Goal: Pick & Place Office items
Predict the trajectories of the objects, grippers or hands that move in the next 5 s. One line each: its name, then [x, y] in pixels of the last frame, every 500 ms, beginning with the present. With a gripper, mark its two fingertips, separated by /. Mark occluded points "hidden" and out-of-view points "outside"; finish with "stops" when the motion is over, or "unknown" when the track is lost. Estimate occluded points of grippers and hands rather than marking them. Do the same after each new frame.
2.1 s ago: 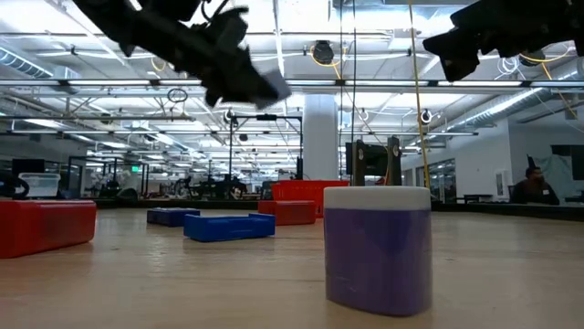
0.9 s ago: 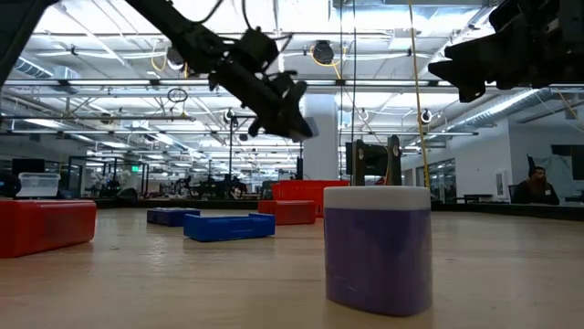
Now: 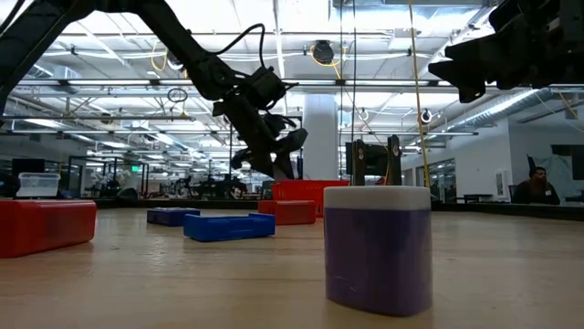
robot's left gripper: [284, 180]/[293, 178] [283, 181]/[292, 179] [282, 181]/[294, 178] [280, 174]/[298, 171] [275, 127]/[292, 122] [272, 73]/[285, 63] [206, 49]/[212, 28] [192, 98]/[195, 79] [194, 155]/[188, 143] [174, 198]/[160, 206] [176, 190]/[168, 206]

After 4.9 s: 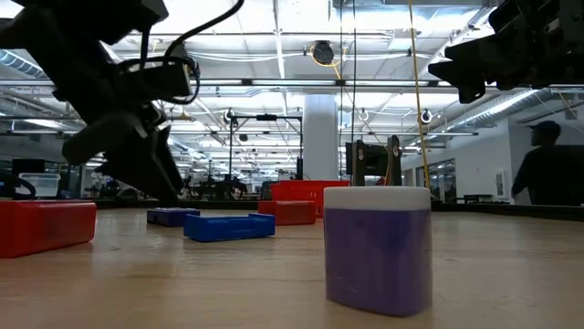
robot's left gripper: [182, 187]/[175, 201] [171, 185]/[167, 204] [185, 182]/[194, 194] [167, 192]/[175, 207] [148, 214]/[151, 226] [118, 226]/[123, 235] [120, 231]/[120, 237] [111, 210]/[98, 214] [188, 185]/[164, 187] [174, 218]/[146, 229] [165, 223]/[147, 227]

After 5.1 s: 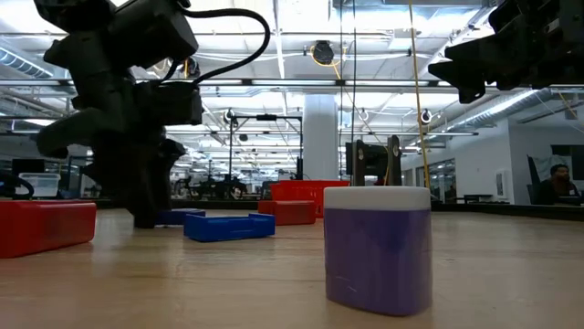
flat dark purple box: [174, 218] [201, 219] [203, 218] [245, 130] [293, 85] [311, 114] [315, 176] hidden hidden hidden hidden
robot's left gripper: [170, 221]/[158, 224] [189, 239]/[186, 243] [200, 222]/[197, 224] [240, 139]/[239, 137] [289, 93]/[291, 84] [305, 127]/[312, 122] [306, 182]/[315, 180] [304, 192]/[315, 190] [306, 189]/[318, 186] [309, 132]/[317, 126] [310, 26]/[311, 17]

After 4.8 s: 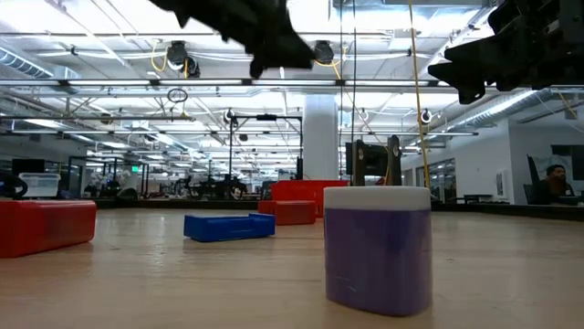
robot's left gripper: [312, 67]/[315, 59] outside [228, 15]/[228, 14] [180, 45]/[180, 44] [172, 66]/[172, 66] [174, 72]/[173, 69] [179, 92]/[178, 89] [186, 90]/[185, 87] stops
robot's right gripper: [440, 71]/[427, 84] [440, 71]/[427, 85] [440, 73]/[427, 86] [440, 72]/[427, 85] [440, 62]/[427, 77] [442, 56]/[428, 78] [438, 64]/[424, 87] [430, 25]/[401, 50] [419, 63]/[325, 103] [384, 151]/[297, 173] [373, 184]/[288, 194]

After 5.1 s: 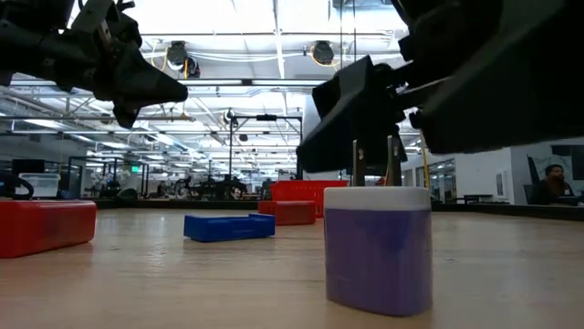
purple and white USB charger: [378, 245] [364, 241] [370, 246] [322, 162] [280, 73] [273, 20] [287, 46] [287, 51] [285, 48] [280, 33] [279, 31]
robot's left gripper: [188, 94]/[188, 90] [188, 94]/[188, 90] [188, 94]/[188, 90] [188, 94]/[188, 90] [186, 90]/[185, 86] [198, 89]/[197, 85] [243, 66]/[237, 53] [273, 90]/[264, 68] [288, 57]/[278, 22] [293, 55]/[287, 20] [294, 58]/[289, 23]
robot's right gripper: [372, 194]/[288, 201] [354, 230]/[306, 227] [341, 226]/[313, 223] [311, 190]/[298, 191] [267, 60]/[261, 65] [279, 13]/[276, 17] [287, 48]/[285, 52] [287, 51]/[285, 55] [287, 51]/[285, 54] [283, 35]/[281, 38] [283, 30]/[281, 34]

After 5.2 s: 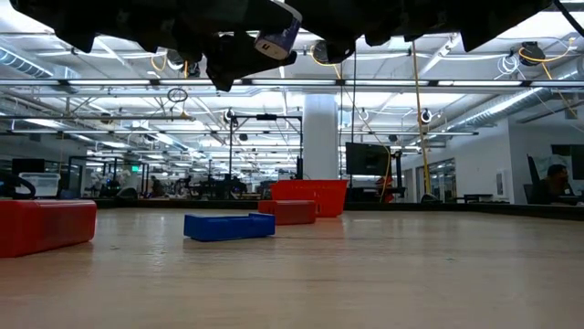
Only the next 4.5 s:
purple and white USB charger: [279, 30] [279, 35] [281, 40] [282, 41] [282, 41] [282, 44] [281, 39] [280, 54] [284, 103] [288, 146]
robot's left gripper: [294, 56]/[288, 22] [292, 50]/[289, 32] [292, 52]/[290, 34] [293, 54]/[291, 36] [293, 54]/[291, 37] [293, 57]/[291, 40] [292, 53]/[293, 37] [289, 62]/[293, 51] [280, 112]/[286, 106] [288, 154]/[296, 150]
robot's right gripper: [283, 30]/[281, 34] [283, 32]/[281, 36] [300, 20]/[290, 38] [383, 2]/[358, 32] [425, 66]/[415, 84] [431, 102]/[422, 113] [431, 115]/[422, 123] stops

